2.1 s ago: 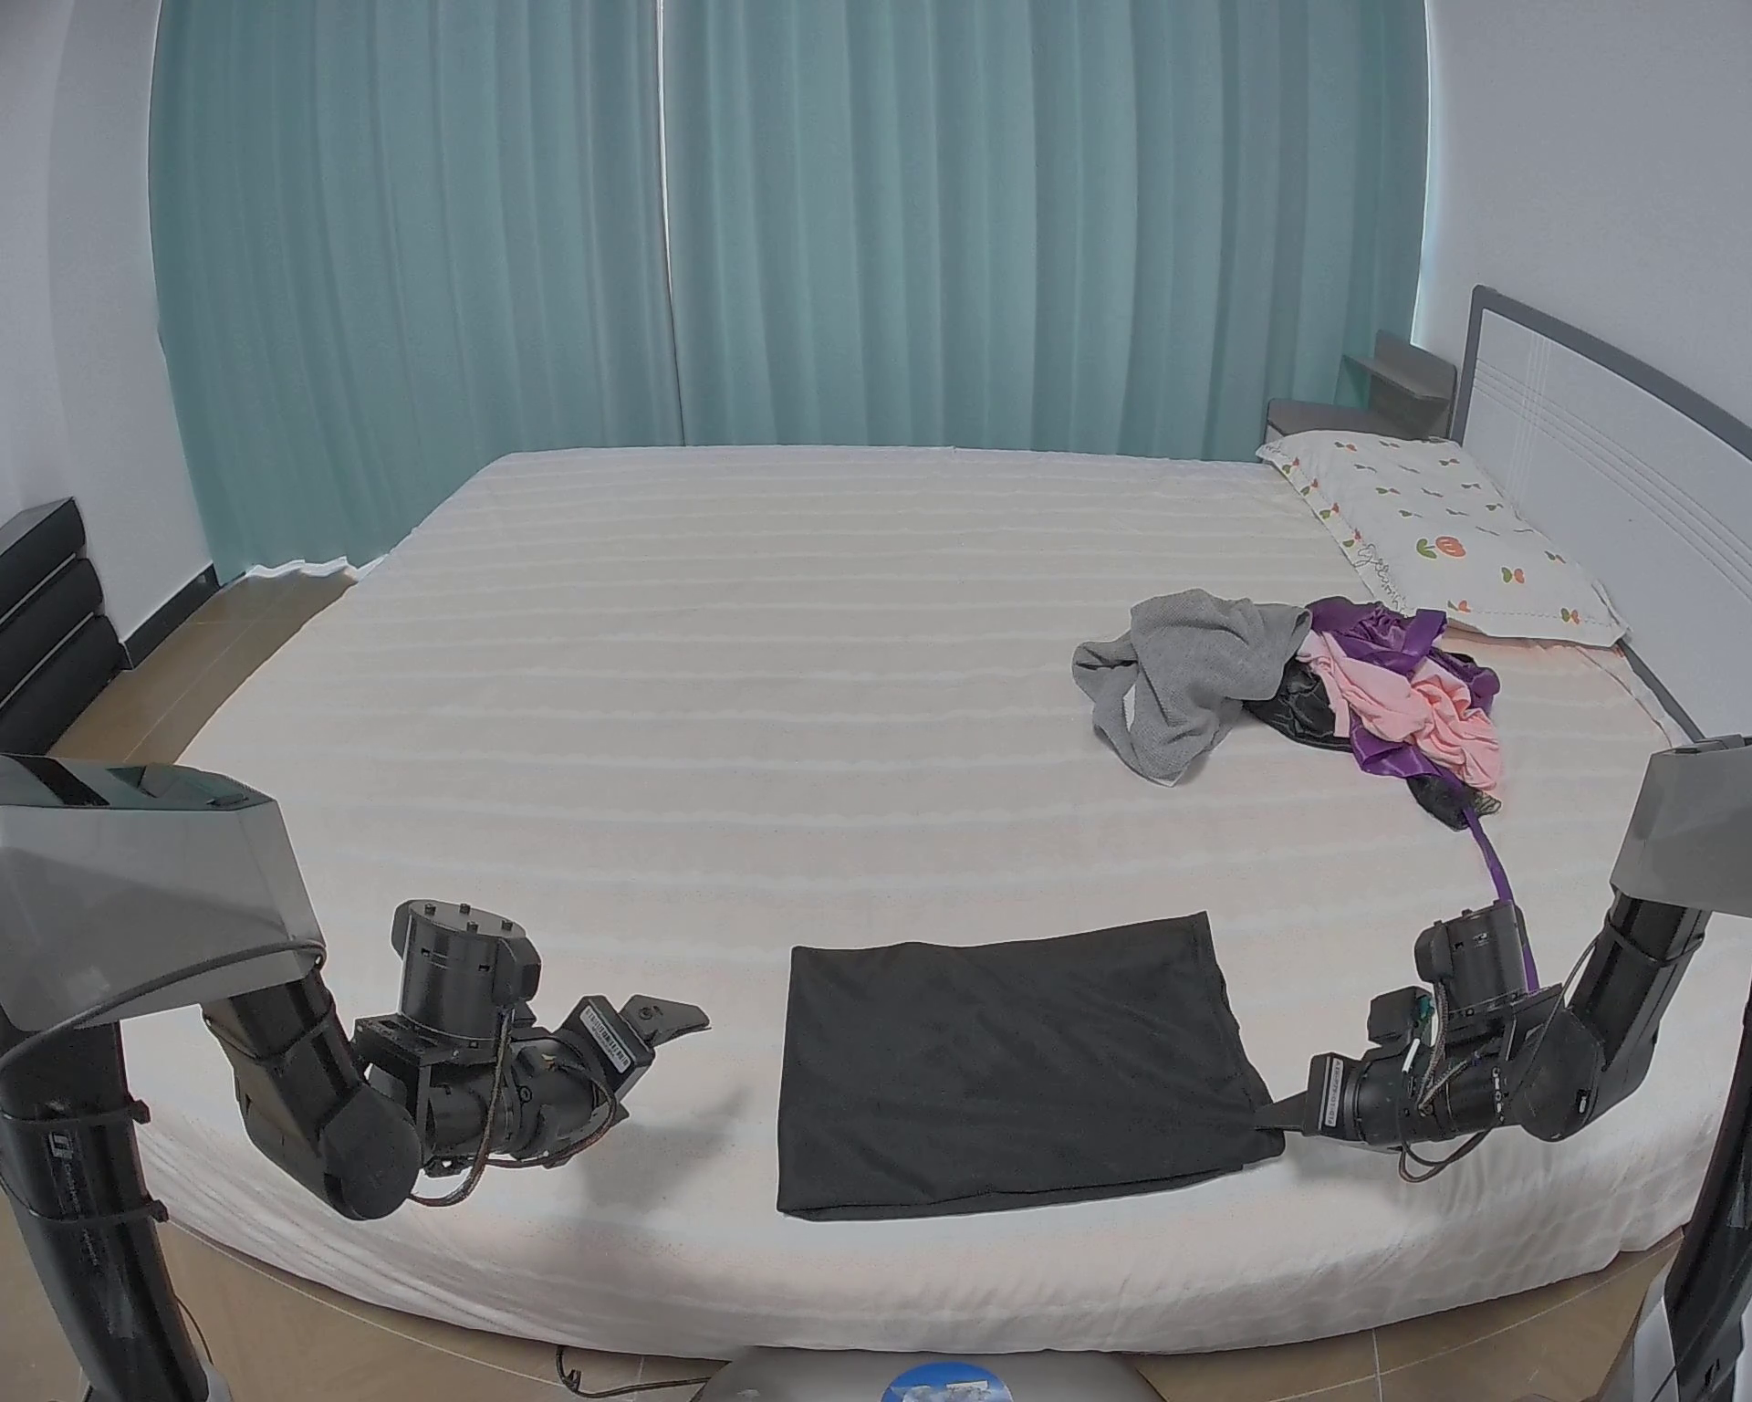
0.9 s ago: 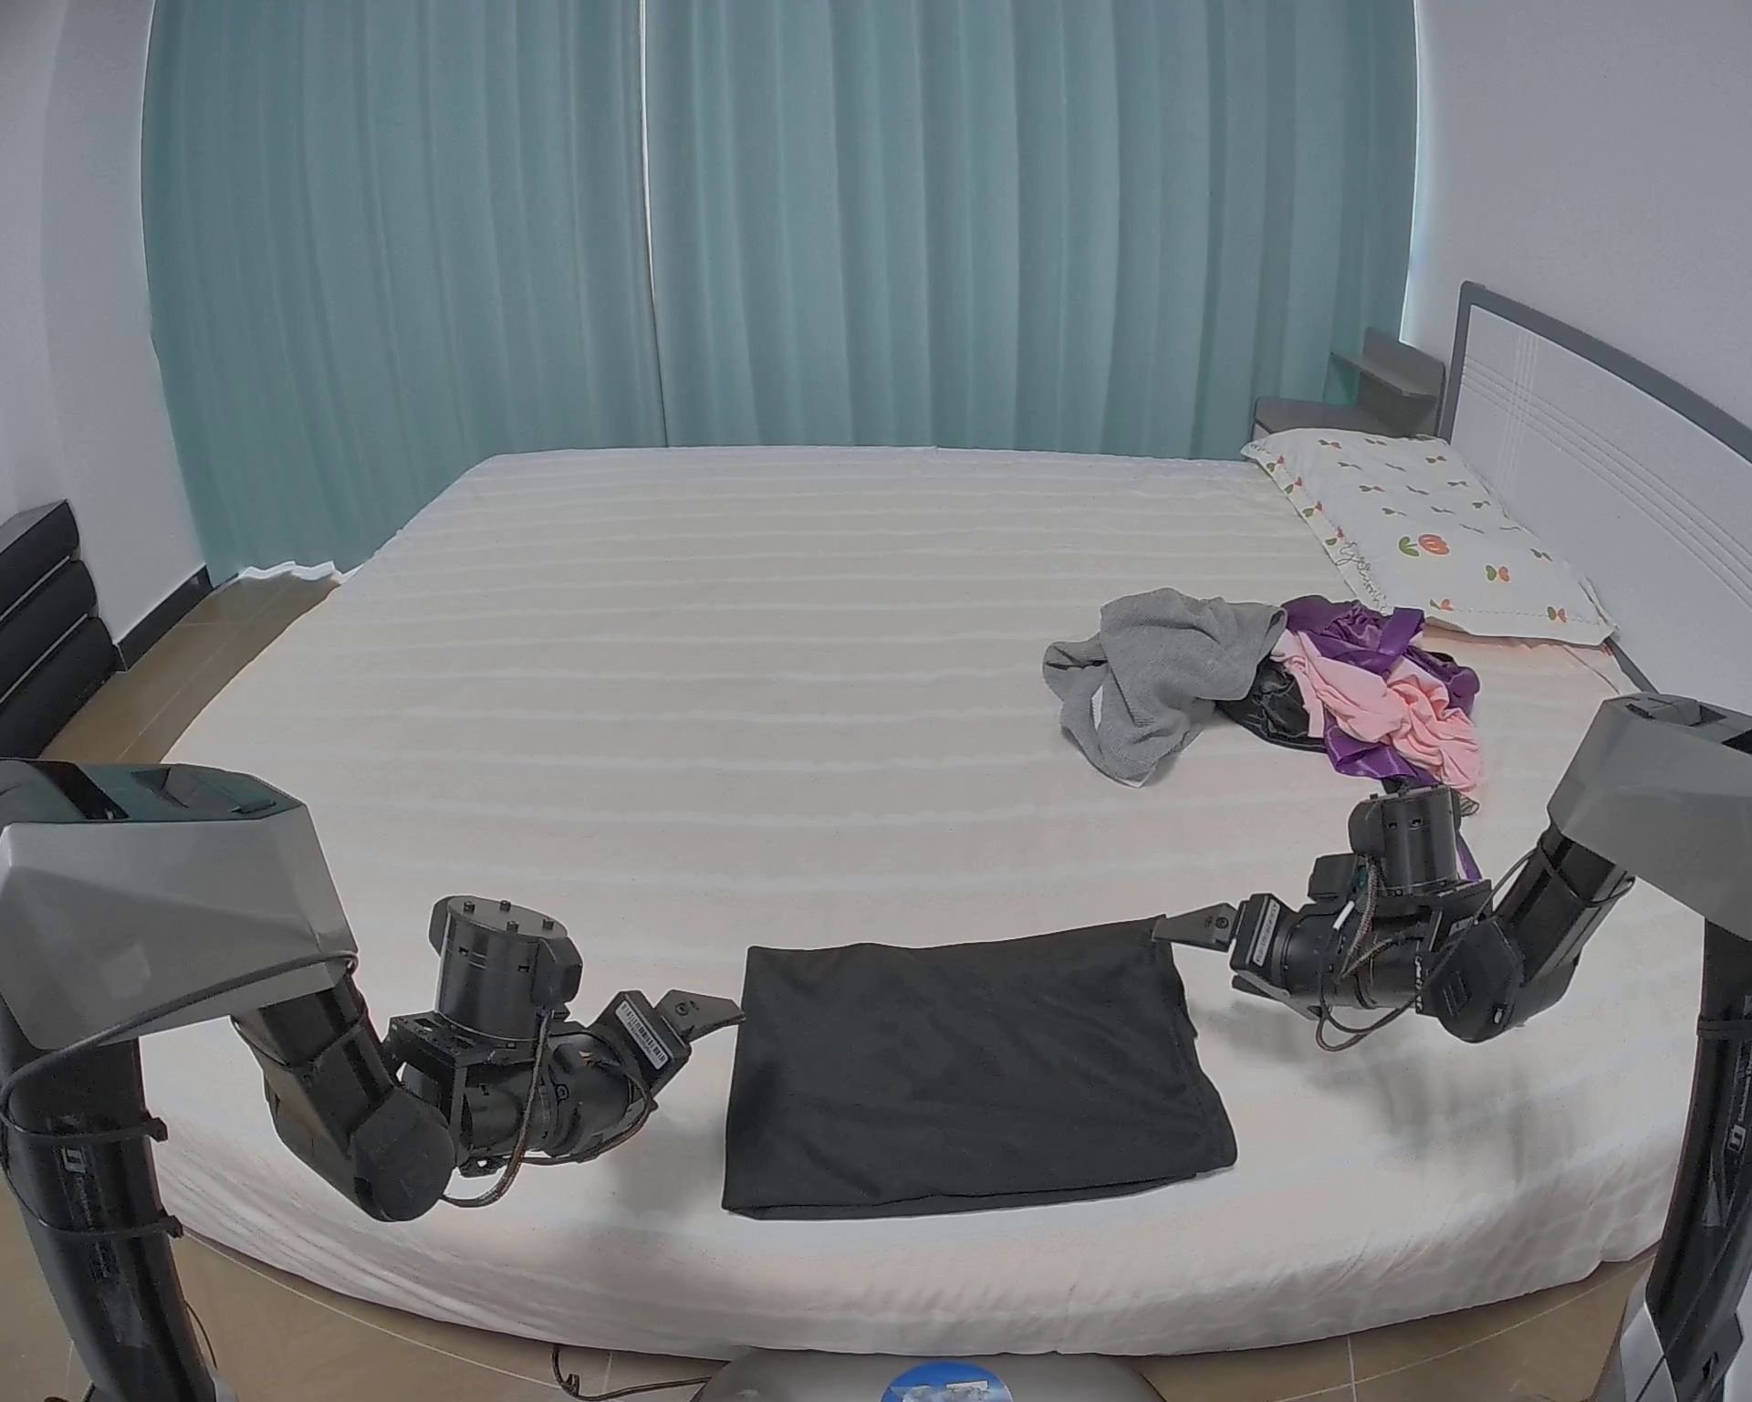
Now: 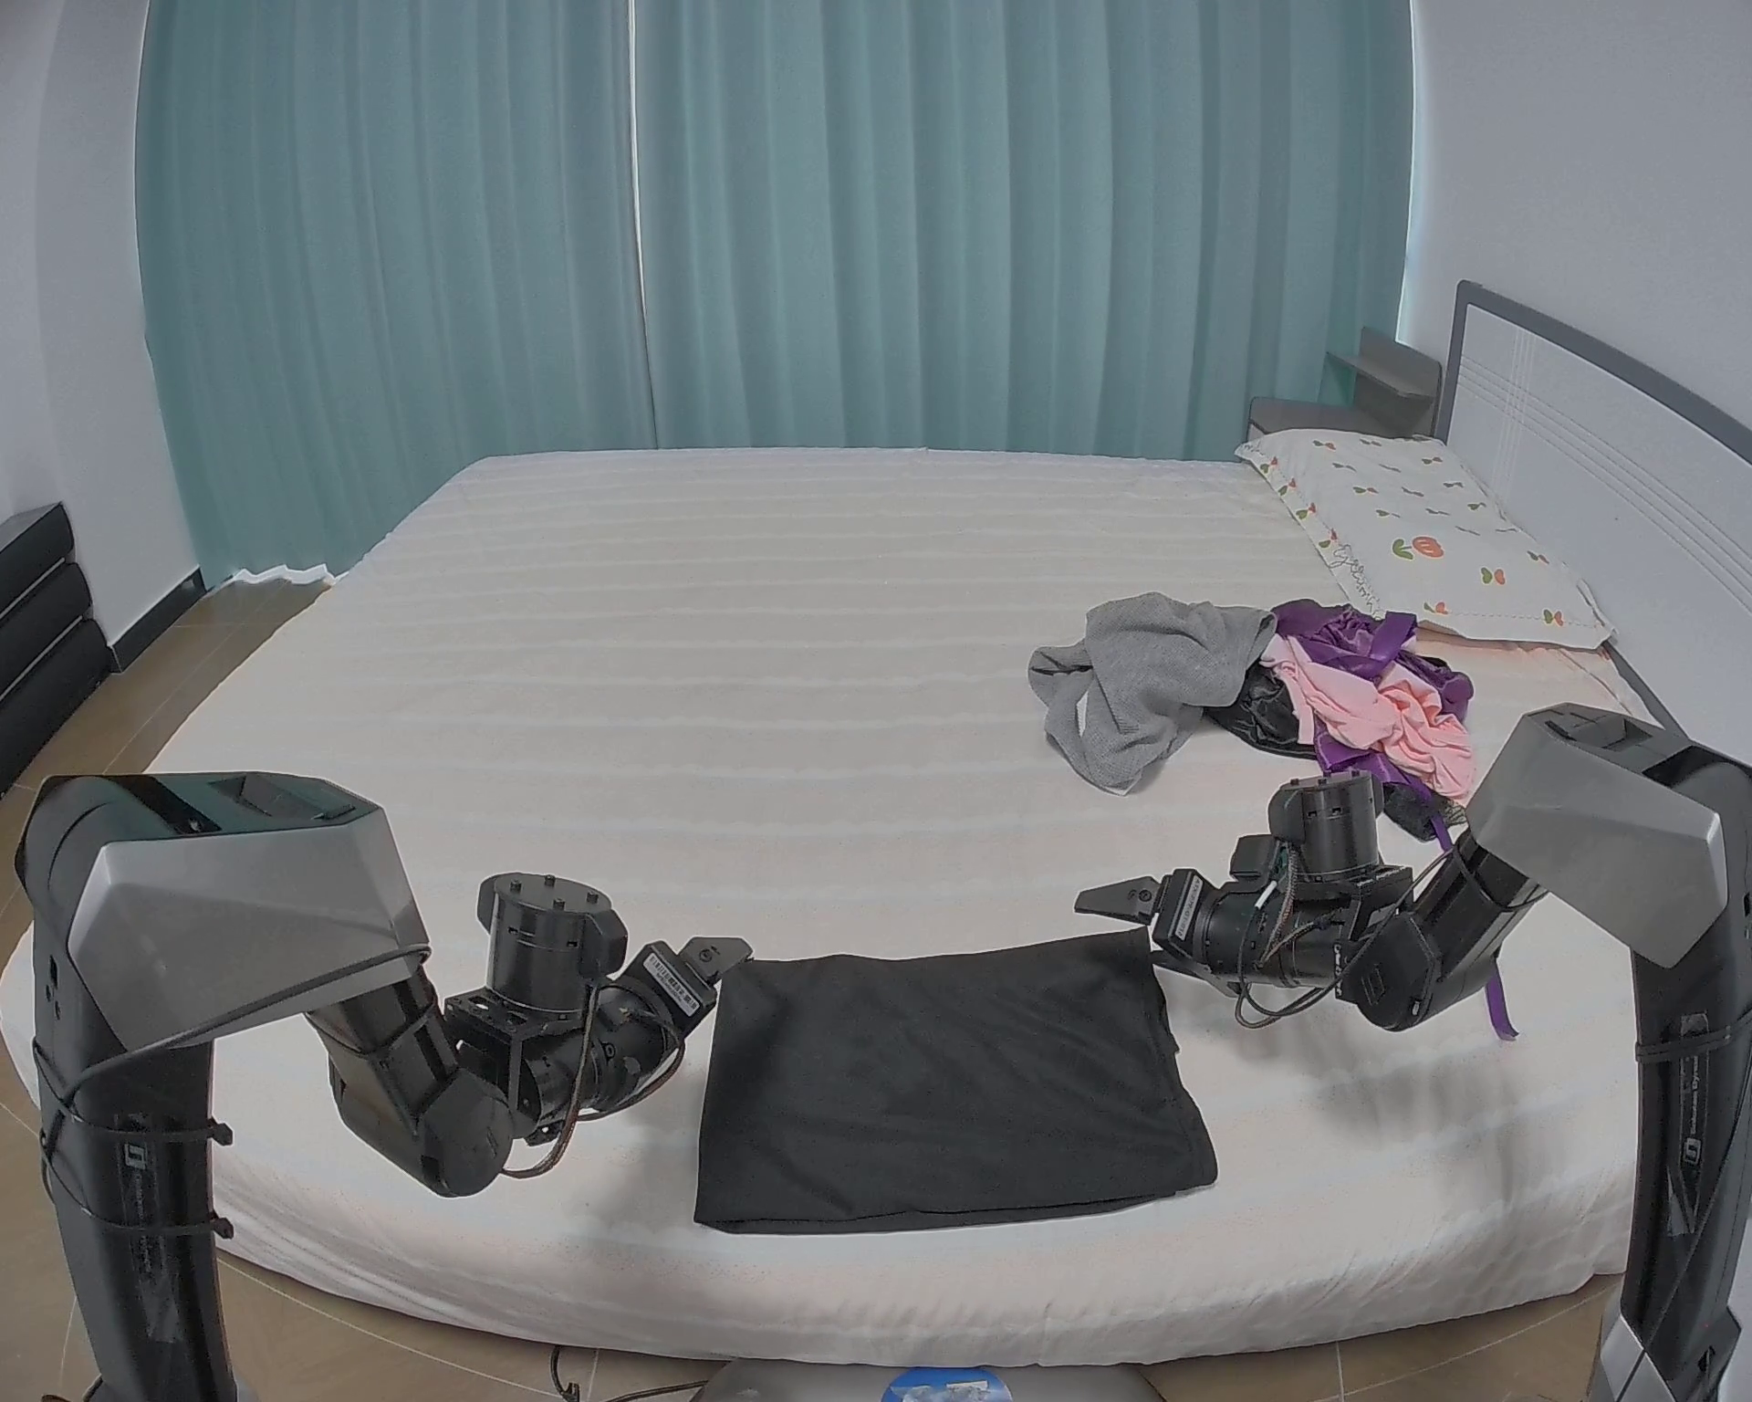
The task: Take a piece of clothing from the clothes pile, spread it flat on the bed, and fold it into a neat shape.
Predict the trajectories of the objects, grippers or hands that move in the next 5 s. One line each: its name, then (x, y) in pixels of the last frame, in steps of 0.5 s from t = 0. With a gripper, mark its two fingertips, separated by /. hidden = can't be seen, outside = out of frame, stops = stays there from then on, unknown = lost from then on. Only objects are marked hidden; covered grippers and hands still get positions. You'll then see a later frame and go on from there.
robot's left gripper: (665, 1039)/(743, 953) (668, 1050)/(748, 966) (665, 1050)/(745, 966) (668, 1046)/(748, 963) (685, 992)/(772, 923) (702, 979)/(793, 920) (741, 958)/(749, 953) (725, 946)/(730, 942) (684, 978)/(771, 922) (630, 1005)/(709, 927) (615, 1038)/(679, 944)
robot's right gripper: (1082, 908)/(1155, 960) (1079, 910)/(1143, 955) (1143, 943)/(1147, 946) (1162, 938)/(1166, 941) (1160, 949)/(1164, 952) (1157, 952)/(1161, 955) (1156, 952)/(1160, 954) (1157, 938)/(1161, 941) (1122, 902)/(1198, 954) (1157, 986)/(1240, 1035) (1167, 1103)/(1255, 1142)

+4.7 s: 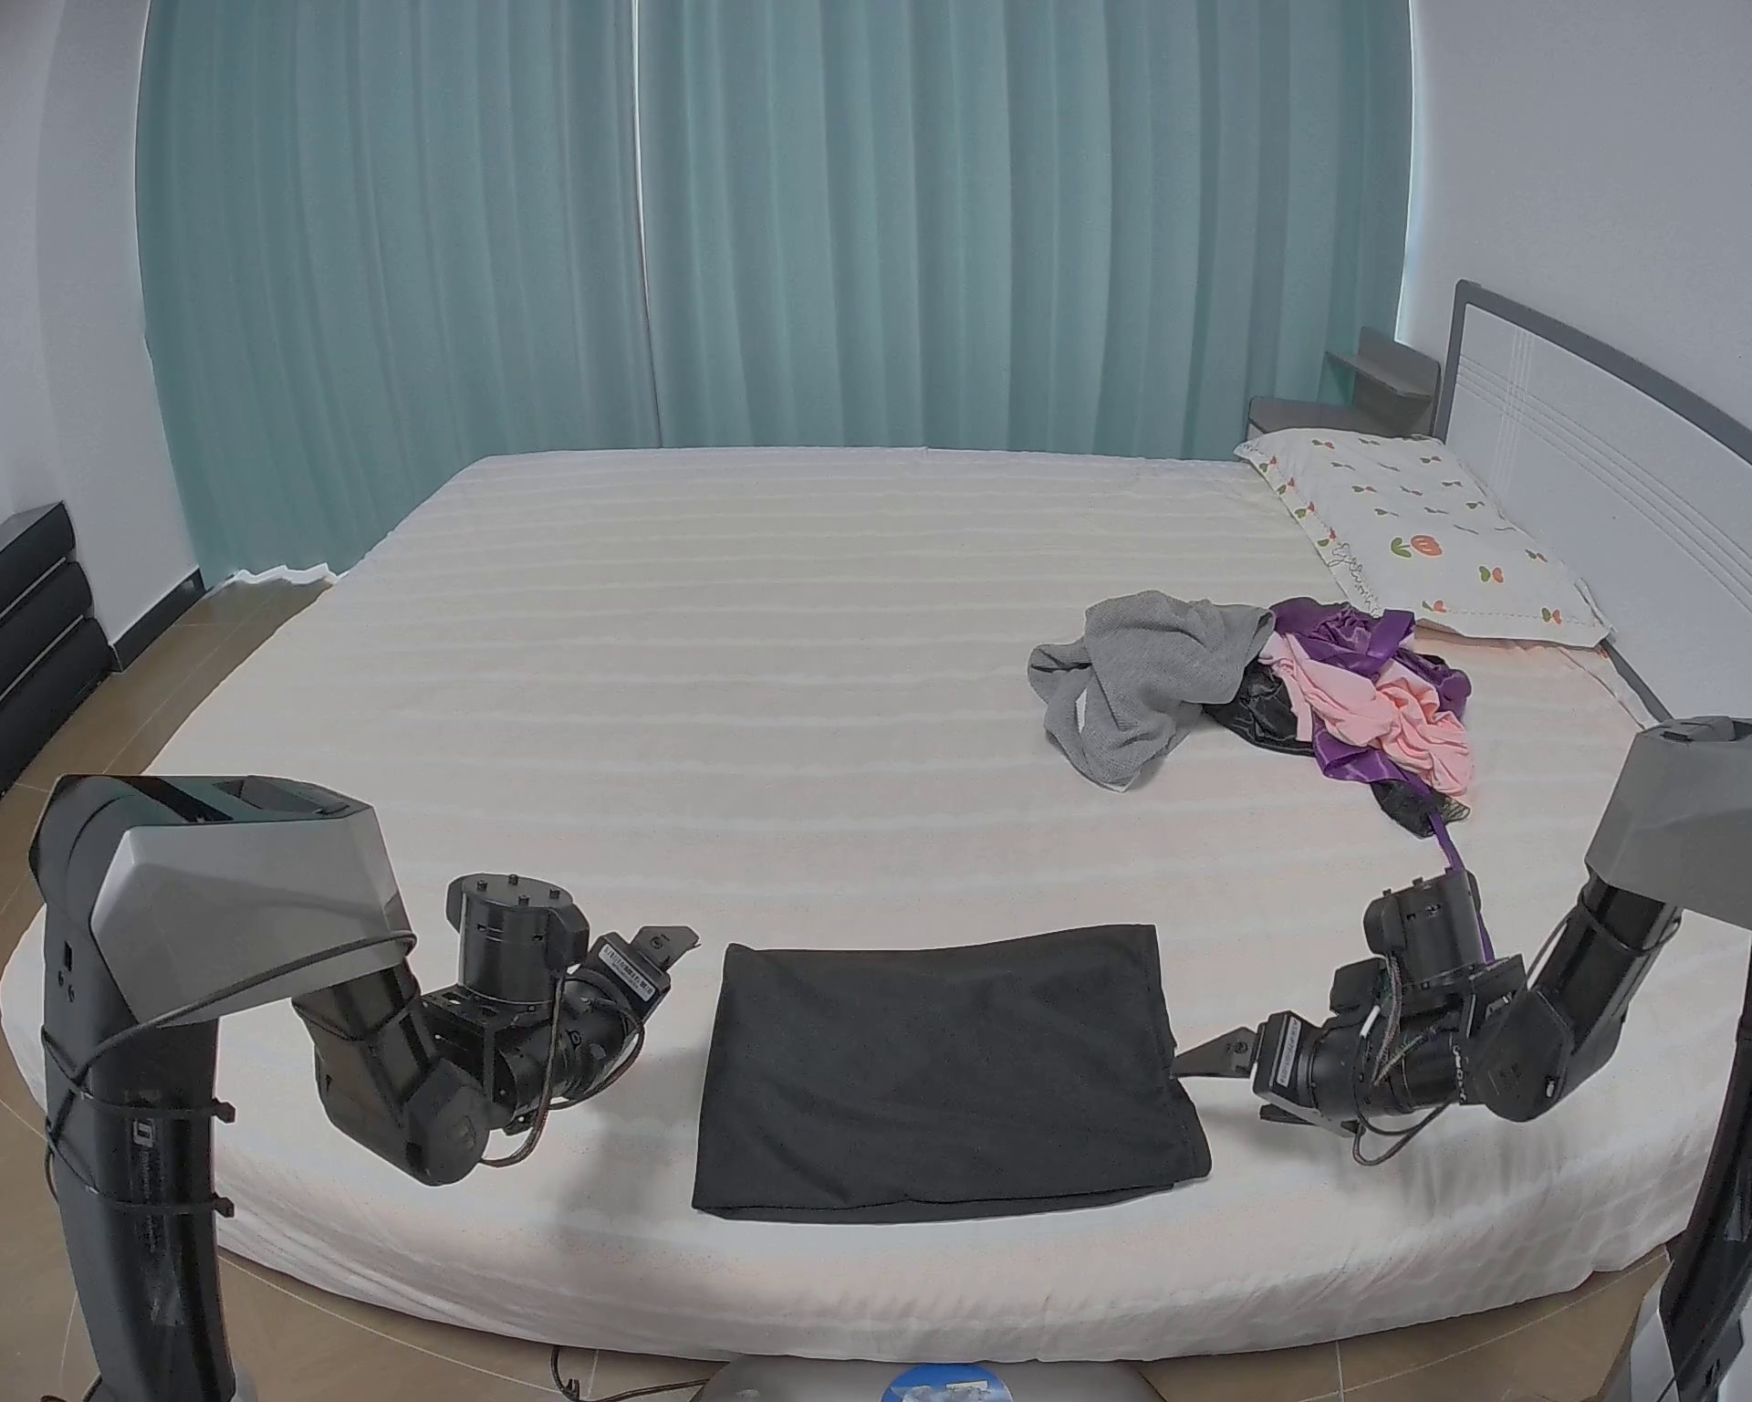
black folded garment: (945, 1076) (945, 1076) (947, 1076) (947, 1076) (949, 1076) (950, 1062) (948, 1031) (912, 1021) (888, 1029) stops
robot's left gripper: (621, 1031)/(689, 941) (615, 1036)/(679, 941) (614, 1037)/(679, 942) (615, 1038)/(679, 943) (623, 1059)/(691, 966) (629, 1071)/(700, 979) (629, 1055)/(704, 968) (639, 1043)/(713, 956) (593, 1024)/(678, 959) (623, 1027)/(712, 982) (633, 1030)/(724, 994)
robot's right gripper: (1177, 1069)/(1265, 1112) (1157, 1107)/(1234, 1138) (1197, 1154)/(1202, 1156) (1182, 1145)/(1226, 1161) (1173, 1090)/(1254, 1135) (1175, 1091)/(1256, 1136) (1172, 1081)/(1251, 1127) (1171, 1062)/(1247, 1115) (1169, 1074)/(1245, 1127) stops

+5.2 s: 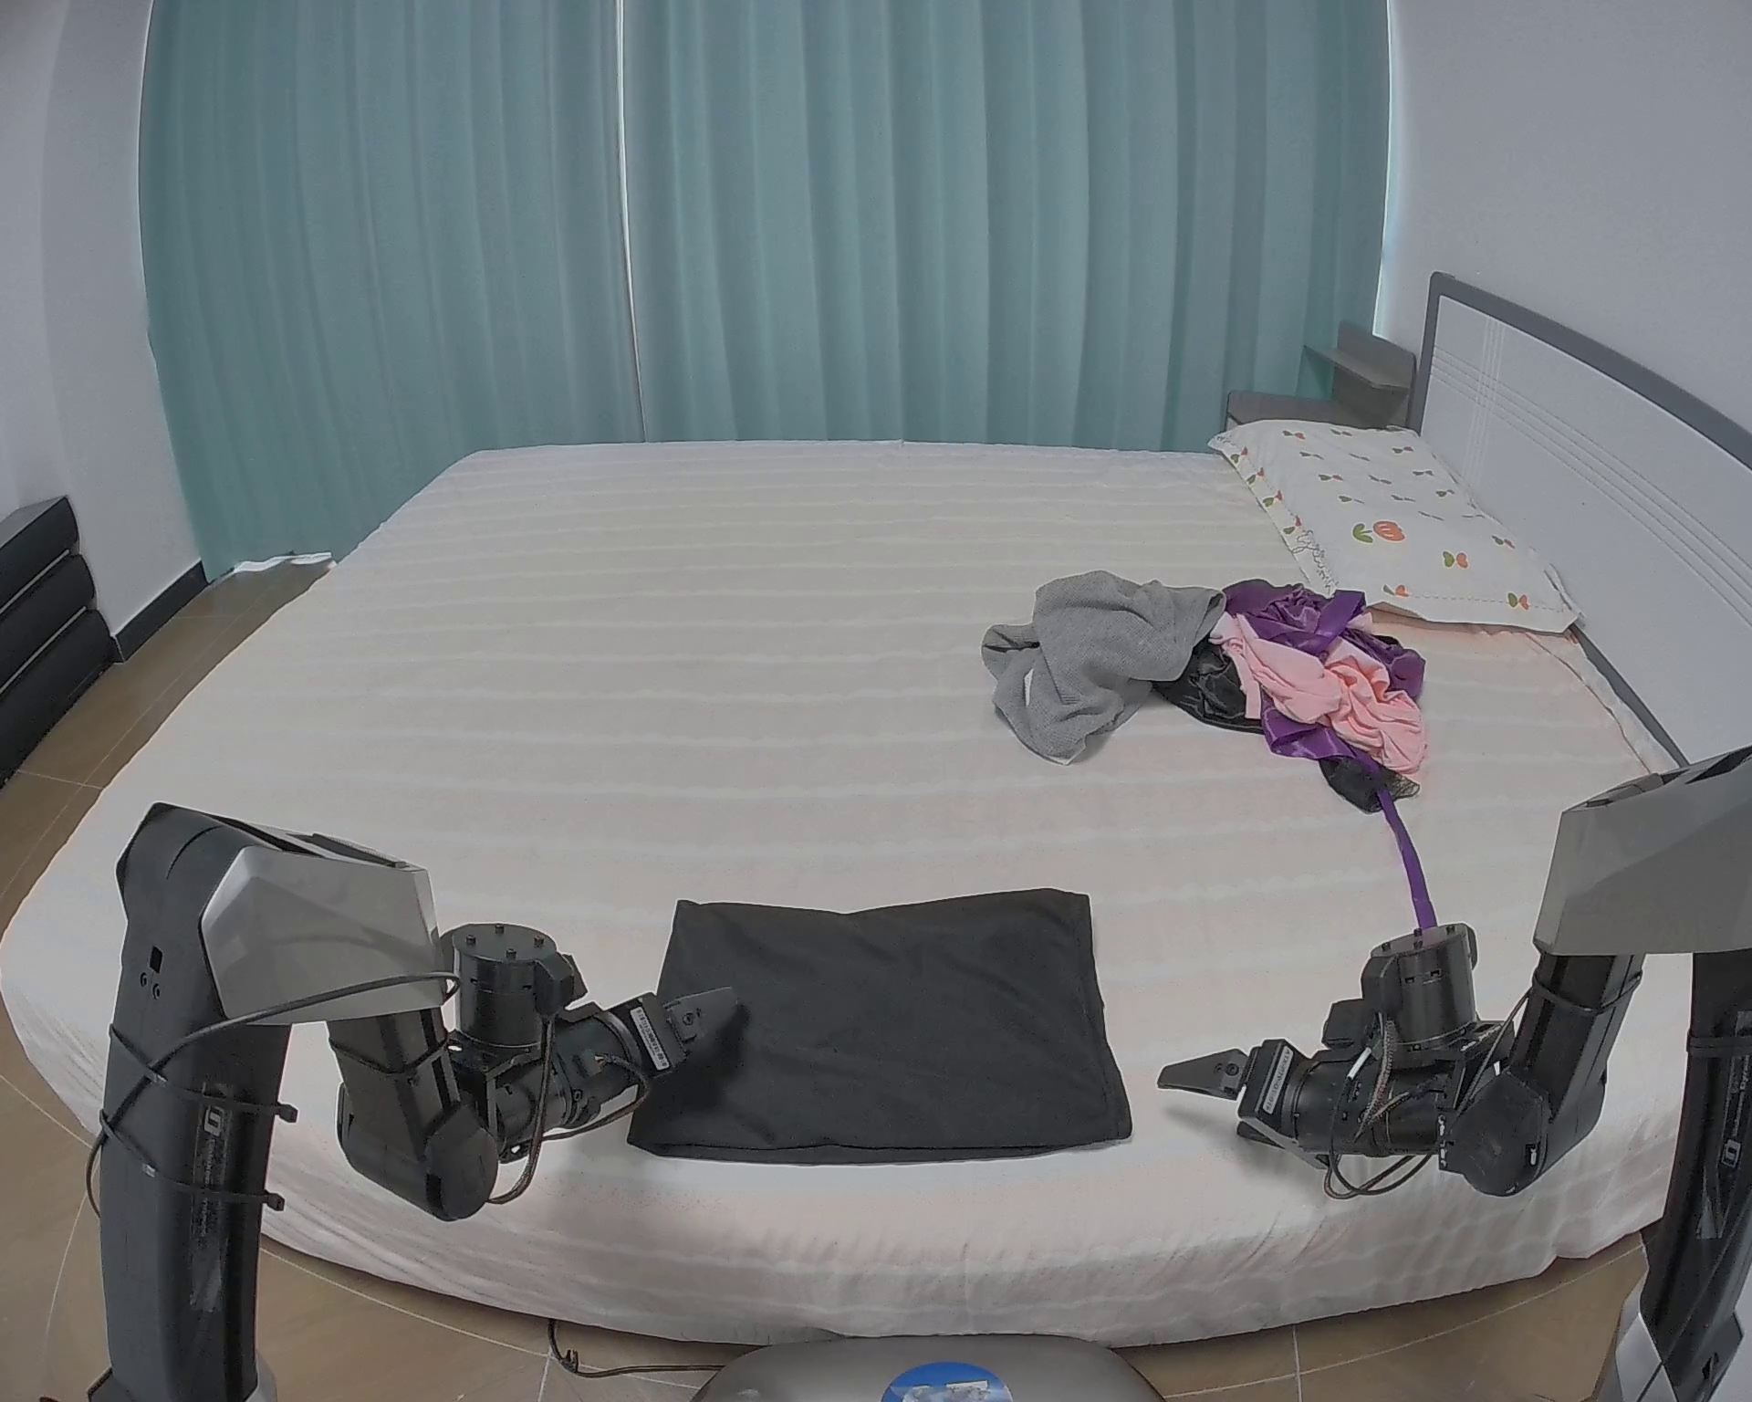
black folded garment: (881, 1032) (879, 1032) (877, 1032) (878, 1032) (880, 1033) (884, 1035) (875, 1040) (883, 1047) (895, 1054) (900, 1070) (901, 1073)
robot's left gripper: (637, 1034)/(728, 998) (672, 1016)/(678, 1013) (667, 1015)/(673, 1013) (666, 1016)/(672, 1013) (664, 1015)/(670, 1012) (658, 1011)/(664, 1008) (646, 1025)/(652, 1022) (648, 1035)/(654, 1032) (665, 1049)/(672, 1046) (665, 1066)/(701, 1049) (634, 1067)/(723, 1007)
robot's right gripper: (1165, 1081)/(1242, 1131) (1165, 1083)/(1242, 1134) (1165, 1083)/(1242, 1133) (1165, 1083)/(1242, 1134) (1165, 1079)/(1242, 1130) (1164, 1075)/(1240, 1126) (1152, 1061)/(1227, 1116) (1133, 1054)/(1208, 1111) (1094, 1011)/(1176, 1067) stops

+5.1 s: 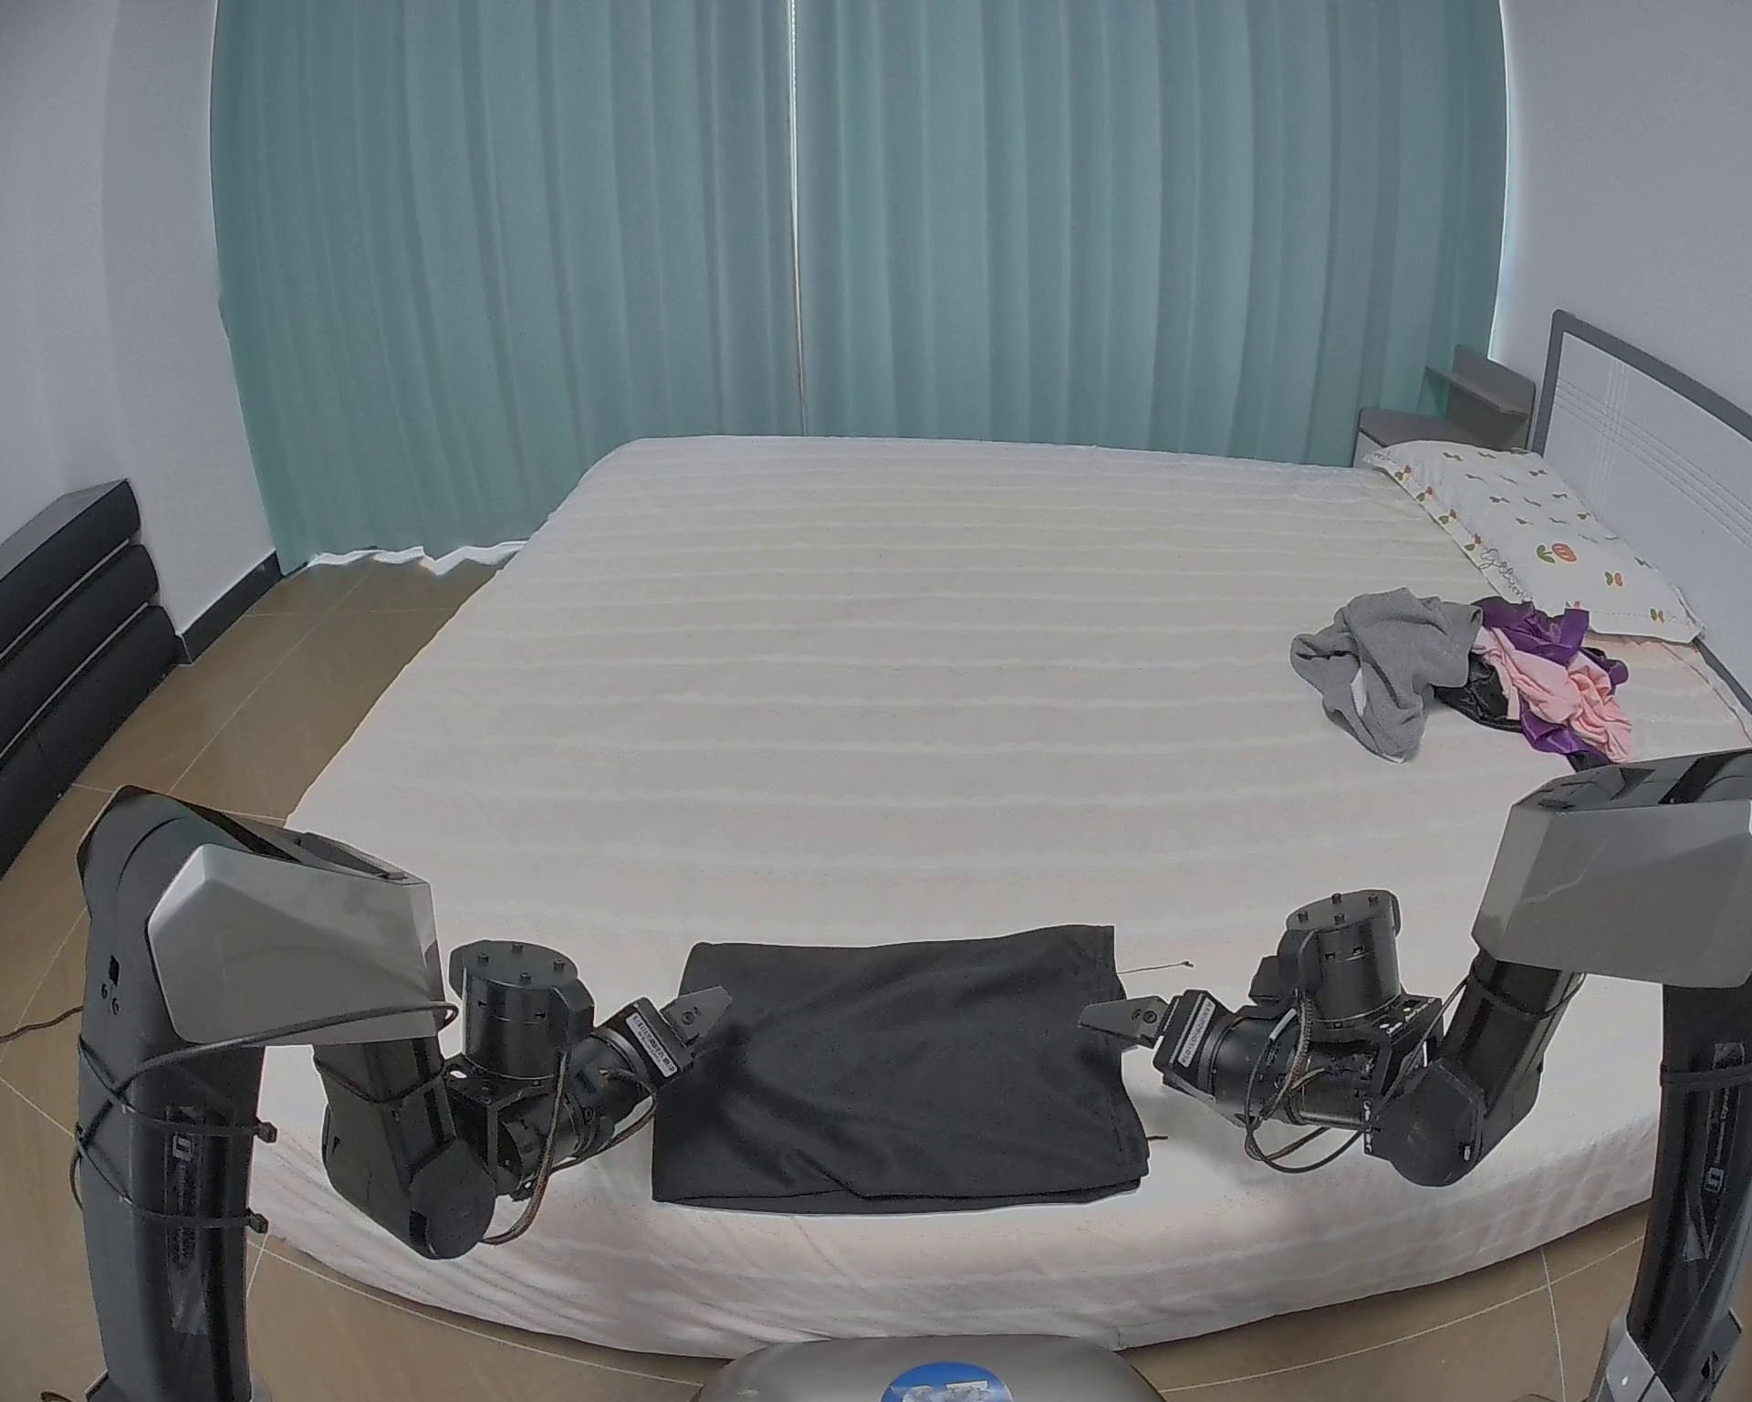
robot's left gripper: (631, 1060)/(720, 999) (591, 1056)/(671, 984) (529, 1040)/(610, 958) (346, 910)/(432, 823) (123, 954)/(217, 902) outside/(42, 976) outside/(6, 1097) outside/(77, 1133) (70, 1157)/(188, 1218) (83, 1169)/(203, 1231) (84, 1168)/(206, 1233)
robot's right gripper: (1089, 1020)/(1170, 1079) (1088, 1043)/(1172, 1098) (1118, 1005)/(1209, 1057) (1287, 856)/(1383, 901) (1561, 917)/(1644, 909) (1647, 1135)/(1738, 1091) (1698, 1173)/outside (1703, 1125)/outside (1643, 1181)/(1738, 1119) stops

